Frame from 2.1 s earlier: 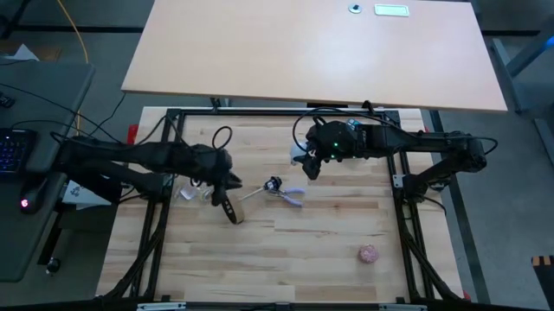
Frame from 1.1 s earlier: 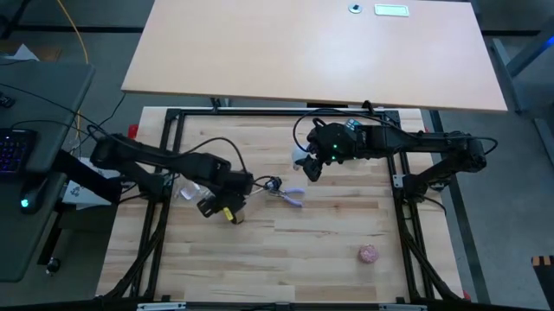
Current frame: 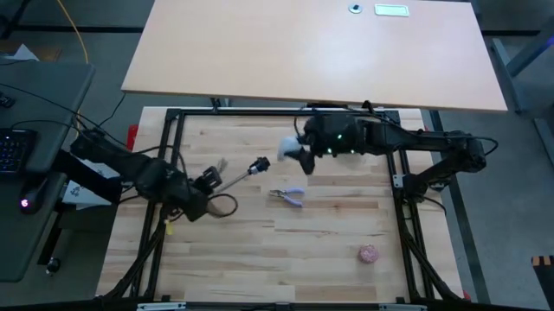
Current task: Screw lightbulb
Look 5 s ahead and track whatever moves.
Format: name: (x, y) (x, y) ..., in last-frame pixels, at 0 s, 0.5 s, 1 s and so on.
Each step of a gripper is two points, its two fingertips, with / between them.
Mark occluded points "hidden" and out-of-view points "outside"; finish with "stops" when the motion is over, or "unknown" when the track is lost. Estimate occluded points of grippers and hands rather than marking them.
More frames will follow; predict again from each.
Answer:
lamp with round wooden base: (229, 184) (223, 173) (225, 173) (228, 176) (229, 176) (233, 173) (236, 164) (240, 155) (244, 151) (248, 152) (249, 157)
white lightbulb: (288, 149) (279, 123) (278, 125) (279, 133) (280, 135) (281, 132) (284, 126) (287, 120) (293, 120) (300, 128) (300, 132)
robot's left gripper: (213, 191)/(208, 195) (208, 176)/(204, 179) (208, 177)/(204, 181) (215, 184)/(211, 188) (214, 180)/(211, 183) (220, 181)/(216, 185) (223, 171)/(219, 174) (227, 160)/(223, 163) (230, 155)/(226, 158) (237, 156)/(232, 158) (237, 163)/(232, 165)
robot's right gripper: (285, 151)/(290, 140) (282, 126)/(283, 120) (279, 130)/(280, 119) (281, 136)/(280, 123) (283, 142)/(280, 129) (283, 145)/(281, 131) (281, 137)/(282, 126) (281, 129)/(286, 126) (288, 122)/(293, 128) (296, 130)/(301, 141) (294, 132)/(300, 141)

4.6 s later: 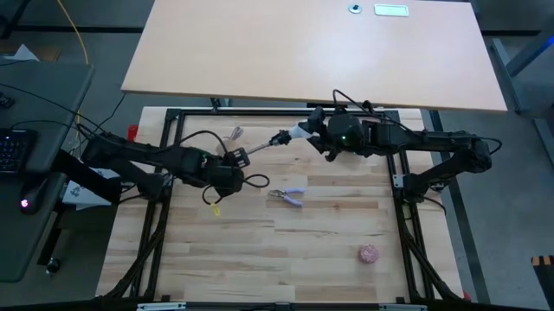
lamp with round wooden base: (249, 153) (249, 158) (249, 162) (249, 162) (249, 162) (247, 160) (245, 159) (242, 157) (240, 176) (239, 183) (239, 184)
white lightbulb: (301, 130) (300, 133) (300, 134) (300, 134) (300, 134) (296, 127) (291, 119) (286, 111) (290, 148) (290, 161) (291, 165)
robot's left gripper: (237, 157)/(232, 159) (237, 163)/(232, 166) (240, 165)/(231, 170) (237, 167)/(232, 170) (237, 167)/(232, 170) (238, 167)/(233, 169) (239, 163)/(235, 167) (230, 165)/(227, 169) (226, 187)/(222, 189) stops
robot's right gripper: (296, 130)/(301, 140) (294, 132)/(300, 141) (293, 133)/(300, 142) (293, 134)/(300, 142) (294, 134)/(301, 142) (293, 133)/(301, 141) (290, 138)/(303, 144) (294, 144)/(307, 132) (306, 139)/(316, 114) (314, 150)/(322, 124) (308, 179)/(305, 152)

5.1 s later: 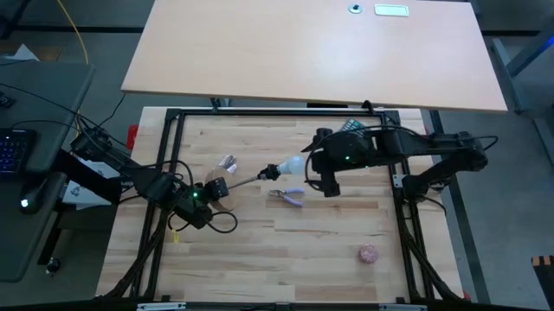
white lightbulb: (292, 166) (289, 160) (287, 155) (288, 155) (291, 159) (296, 170) (297, 176) (298, 176) (299, 177) (296, 172) (282, 145)
robot's left gripper: (224, 189)/(219, 191) (223, 186)/(219, 188) (222, 185)/(218, 187) (223, 186)/(219, 188) (225, 177)/(220, 178) (228, 179)/(223, 180) (228, 185)/(223, 185) stops
robot's right gripper: (305, 180)/(302, 152) (294, 173)/(294, 146) (286, 167)/(287, 142) (286, 164)/(287, 146) (286, 164)/(292, 152) (288, 168)/(299, 173) (289, 174)/(299, 186) (291, 172)/(301, 185) (292, 173)/(304, 183) (287, 168)/(297, 177) (285, 174)/(302, 186)

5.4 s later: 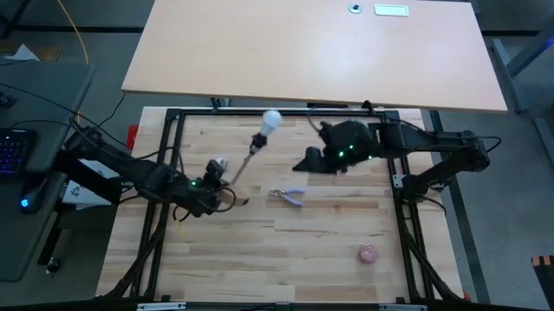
lamp with round wooden base: (239, 173) (254, 162) (255, 164) (256, 167) (256, 170) (255, 173) stops
white lightbulb: (270, 123) (272, 109) (265, 112) (258, 116) (259, 126) (262, 137) (261, 144) (259, 149) stops
robot's left gripper: (228, 184)/(225, 189) (250, 167)/(248, 171) (257, 171)/(255, 182) (258, 177)/(258, 191) (257, 178)/(257, 192) (257, 178)/(257, 193) (254, 180)/(254, 200) (255, 189)/(253, 210) (234, 180)/(237, 202) (222, 169)/(231, 188) (219, 159)/(233, 167)
robot's right gripper: (293, 169)/(308, 171) (305, 142)/(320, 138) (305, 143)/(320, 139) (305, 143)/(320, 138) (306, 142)/(321, 137) (306, 141)/(321, 136) (306, 141)/(321, 136) (306, 141)/(321, 136) (306, 142)/(321, 136) (307, 148)/(322, 141) (301, 158)/(316, 150)

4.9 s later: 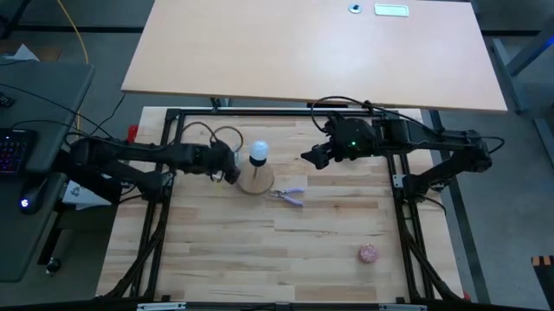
lamp with round wooden base: (255, 175) (255, 175) (244, 172) (243, 174) (241, 174) (239, 172) stops
white lightbulb: (259, 151) (259, 151) (242, 154) (242, 160) (239, 158) (235, 150) (230, 145) (226, 144) stops
robot's left gripper: (220, 158)/(234, 168) (222, 161)/(237, 166) (206, 160)/(221, 165) (203, 150)/(216, 161) (201, 145)/(212, 158) (196, 147)/(210, 157) (200, 162)/(214, 168) (191, 169)/(207, 173) (188, 156)/(204, 158) (195, 147)/(209, 152) (203, 154)/(212, 164)
robot's right gripper: (302, 155)/(318, 148) (297, 168)/(312, 159) (296, 167)/(312, 159) (297, 168)/(312, 159) (297, 170)/(311, 161) (297, 173)/(311, 164) (297, 173)/(311, 164) (297, 172)/(311, 164) (297, 173)/(311, 164) (296, 172)/(309, 162) (294, 171)/(307, 155)

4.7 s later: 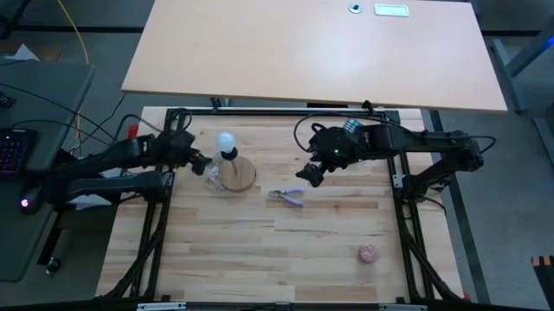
lamp with round wooden base: (235, 170) (235, 170) (235, 170) (235, 170) (239, 171) (245, 166) (244, 155) (242, 143) (243, 139) (241, 135) (240, 134)
white lightbulb: (226, 143) (226, 143) (226, 143) (226, 143) (233, 143) (233, 120) (226, 112) (220, 105) (215, 102) (207, 112) (200, 124)
robot's left gripper: (200, 151)/(211, 159) (209, 157)/(218, 168) (223, 163)/(231, 176) (234, 163)/(242, 175) (245, 168)/(247, 170) (253, 162)/(253, 163) (253, 146)/(253, 148) (252, 139)/(253, 141) (255, 135)/(255, 136) (252, 135)/(254, 142) (230, 139)/(233, 150)
robot's right gripper: (297, 174)/(309, 160) (292, 173)/(305, 157) (289, 163)/(301, 146) (281, 154)/(293, 136) (281, 153)/(293, 135) (299, 136)/(313, 120) (288, 144)/(303, 137) (263, 144)/(273, 146) (259, 143)/(265, 144) (261, 142)/(263, 142) (263, 131)/(265, 132)

